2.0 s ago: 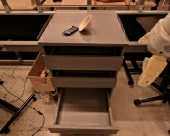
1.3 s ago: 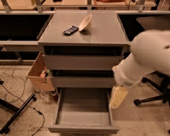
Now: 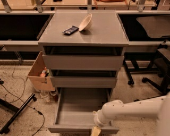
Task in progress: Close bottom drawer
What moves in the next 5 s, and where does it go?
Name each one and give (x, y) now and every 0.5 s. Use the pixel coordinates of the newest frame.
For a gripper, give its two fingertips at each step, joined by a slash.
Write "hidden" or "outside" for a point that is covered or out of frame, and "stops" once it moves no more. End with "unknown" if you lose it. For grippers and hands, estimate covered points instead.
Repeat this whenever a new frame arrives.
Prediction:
grey drawer: (84, 110) (84, 110) (84, 110) (84, 110) (84, 110) (84, 110) (84, 110) (84, 109) (84, 107) (84, 104) (84, 102)
robot gripper: (93, 135)/(93, 112) (93, 135)/(94, 114) (93, 135)/(94, 116) (98, 135)/(100, 125) (100, 135)/(102, 131) (100, 135)/(102, 135) (100, 135)/(101, 134) (99, 135)/(101, 131) (100, 135)/(102, 127) (100, 135)/(103, 122) (100, 133)/(102, 119)

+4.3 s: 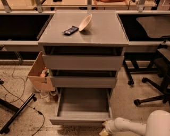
grey drawer: (84, 105) (84, 102) (84, 100) (84, 100) (84, 100) (84, 100) (84, 100) (84, 100) (84, 100) (84, 98) (84, 97)
robot gripper: (100, 134)/(103, 124) (100, 135)/(103, 120) (99, 130)/(100, 118) (97, 125)/(99, 119) (98, 123)/(99, 120) (98, 124)/(98, 122) (96, 128)/(97, 126) (95, 125)/(96, 123) (95, 122)/(95, 120) (95, 118)/(95, 116) (95, 114)/(95, 113)

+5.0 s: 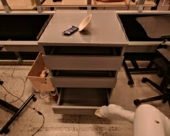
grey drawer: (84, 97) (84, 95) (84, 93) (84, 92) (84, 90) (84, 88) stops
robot gripper: (95, 114)/(95, 113) (93, 111)/(94, 110) (92, 108)/(93, 107) (90, 108)/(92, 103) (90, 112)/(95, 99) (91, 113)/(97, 97) (93, 109)/(96, 102) (95, 106)/(96, 103) (96, 104)/(96, 102) (93, 110)/(100, 98) (93, 112)/(101, 96)

